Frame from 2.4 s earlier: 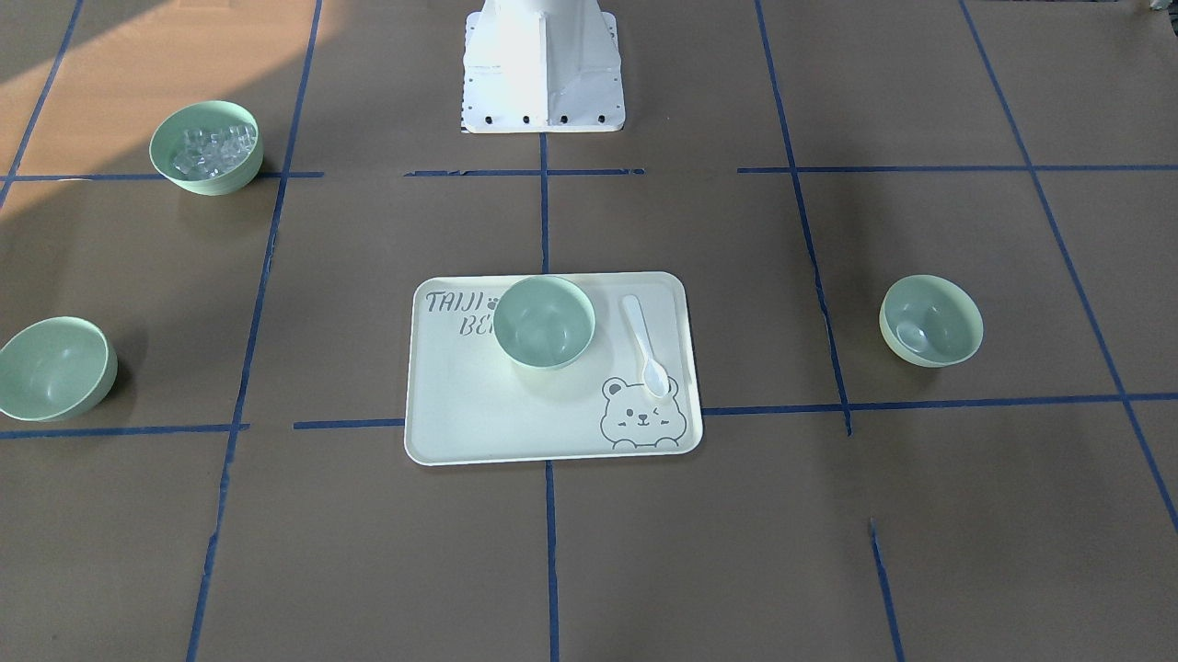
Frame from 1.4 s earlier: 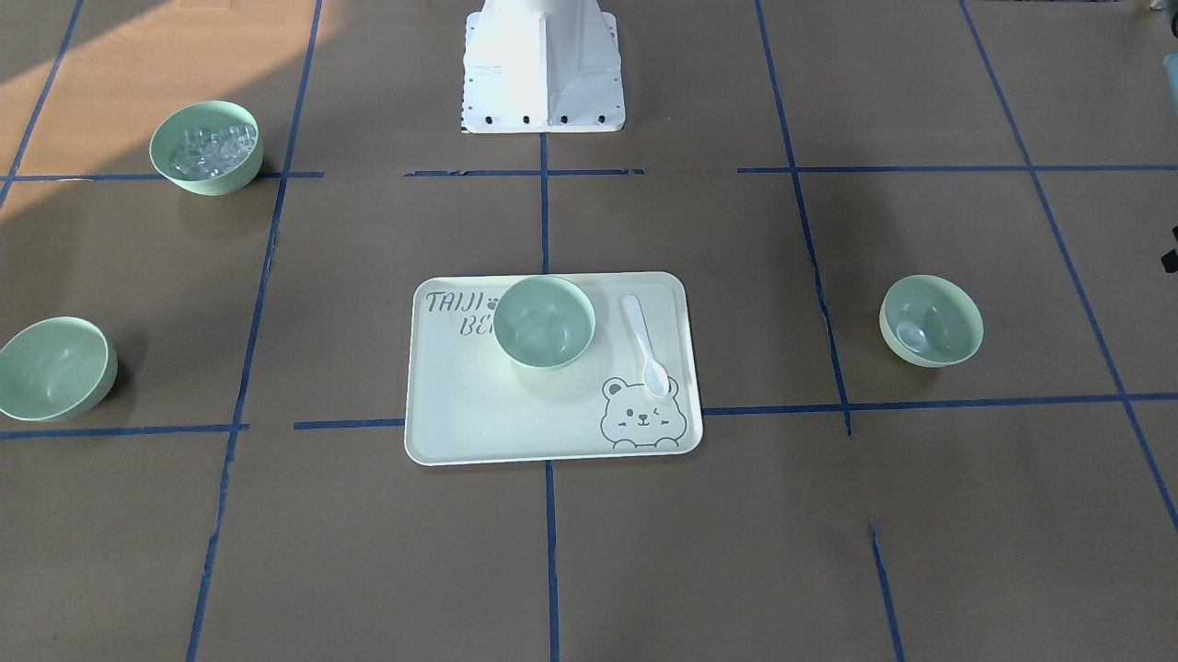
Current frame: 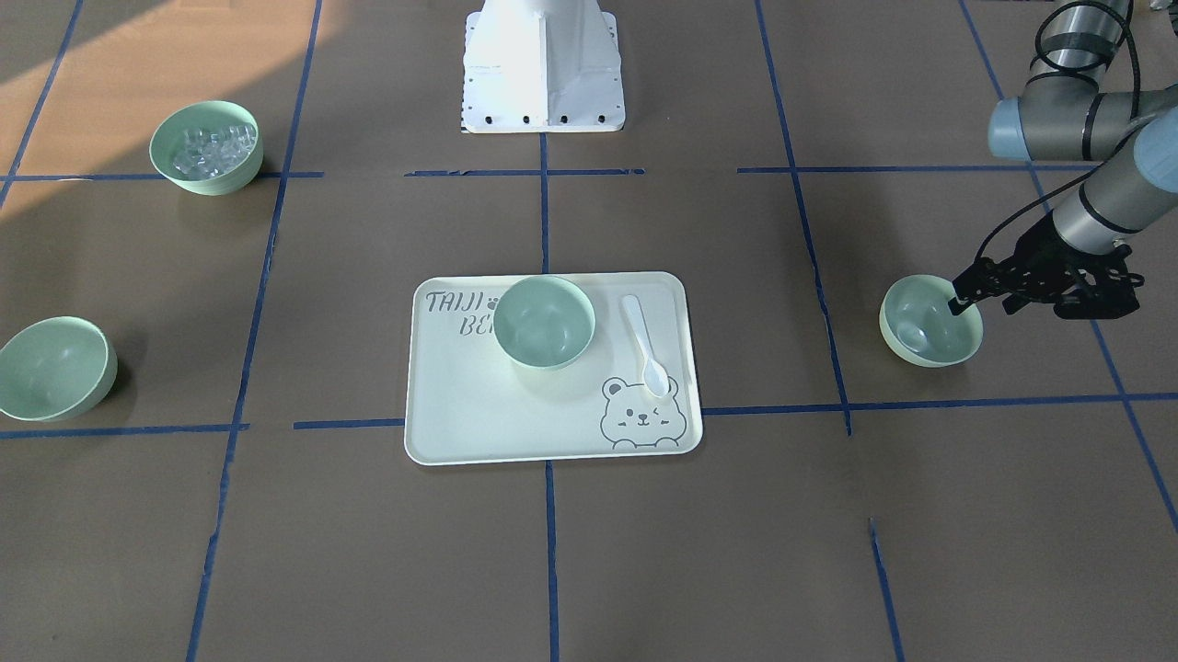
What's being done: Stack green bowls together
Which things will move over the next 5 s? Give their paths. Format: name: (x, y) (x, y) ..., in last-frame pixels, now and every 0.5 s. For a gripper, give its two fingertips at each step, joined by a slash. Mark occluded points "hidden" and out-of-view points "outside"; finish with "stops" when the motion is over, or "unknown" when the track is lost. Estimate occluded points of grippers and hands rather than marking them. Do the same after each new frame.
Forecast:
empty green bowl: (931, 320) (927, 321) (917, 314) (902, 300) (869, 303) (833, 309) (776, 307) (706, 300) (637, 294) (584, 297) (549, 299)
robot's left gripper: (1003, 310)/(952, 310) (979, 316)/(944, 317) (951, 317)/(947, 317) (939, 301)/(937, 301) (910, 292)/(907, 293) (873, 298)/(870, 299) (846, 299)/(844, 300) (791, 292)/(788, 292) (680, 282)/(677, 283) (616, 281)/(614, 282) (592, 287)/(590, 288)
robot's right gripper: outside outside outside outside outside (31, 377)/outside (47, 375)/outside (39, 376)/(25, 376) (38, 366)/(36, 366) (22, 363)/(20, 364) (20, 364)/(18, 364)

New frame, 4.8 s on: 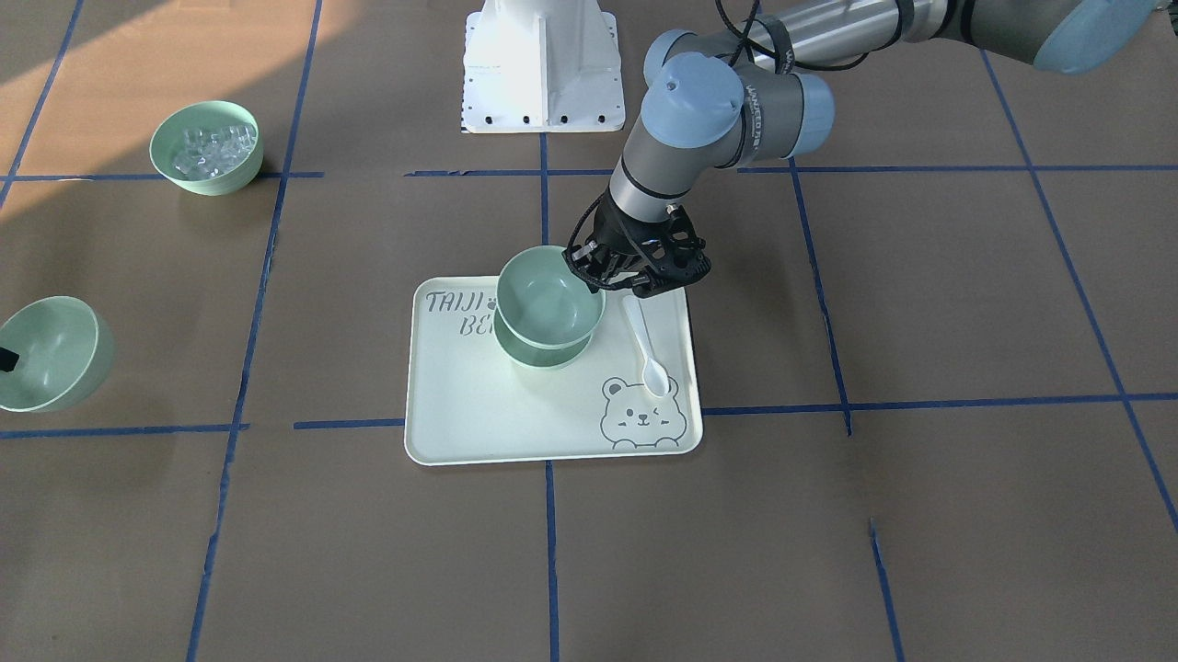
empty green bowl: (50, 355) (50, 353) (50, 352) (52, 348) (59, 344) (188, 339) (317, 333) (431, 327) (477, 315) (524, 302) (541, 302)
robot's left gripper: (595, 286)/(592, 287) (589, 288)/(586, 288) (586, 292)/(584, 293) (593, 299)/(574, 303) (625, 299)/(568, 312) (676, 298)/(613, 313) (791, 298)/(720, 311) (905, 310)/(826, 317) (1038, 325)/(953, 325) (1156, 343)/(1062, 341) (1174, 349)/(1080, 347)
robot's right gripper: (21, 364)/(18, 364) (20, 363)/(18, 363) (20, 362)/(18, 362) (19, 360)/(17, 360) (24, 356)/(22, 357) (48, 356)/(46, 357) (210, 364)/(208, 365) (409, 340)/(406, 340) (479, 322)/(477, 322) (500, 316)/(498, 317) (499, 313)/(493, 315)

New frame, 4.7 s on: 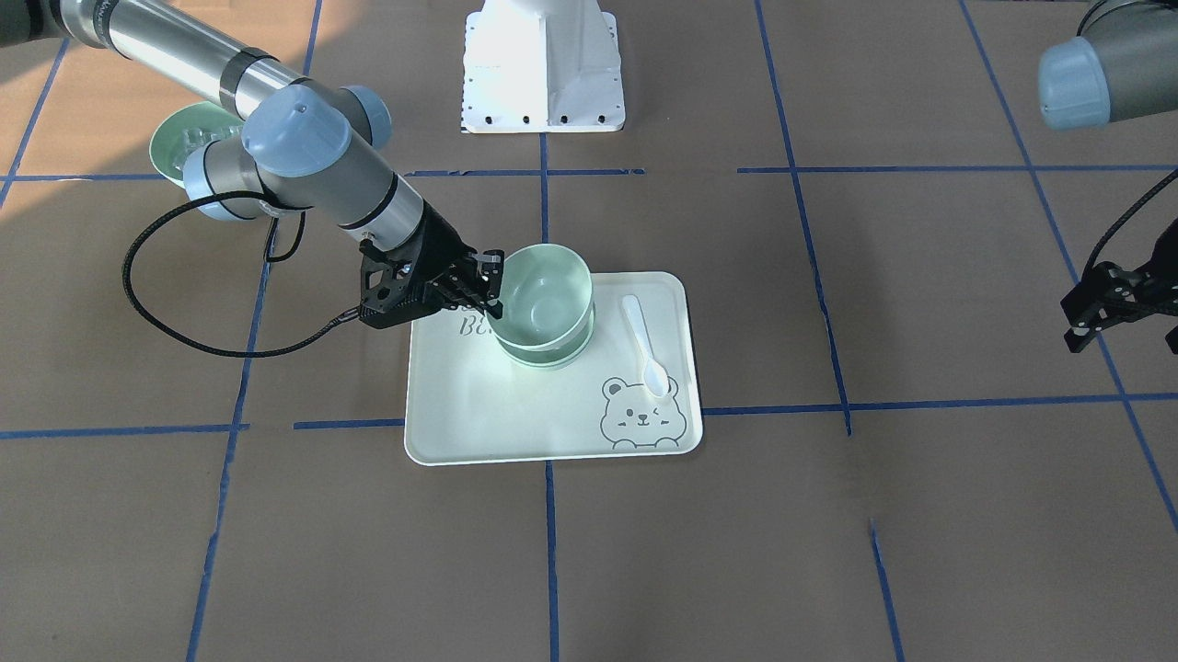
robot's left gripper: (1167, 347)/(1073, 345) (1176, 349)/(1082, 347) (1176, 349)/(1083, 347) outside/(1092, 341) outside/(1125, 324) outside outside outside outside stops
robot's right gripper: (500, 315)/(498, 315) (501, 313)/(489, 316) (519, 299)/(464, 311) (461, 292)/(393, 300) (288, 278)/(210, 292) (89, 253)/(7, 275) outside outside outside outside outside

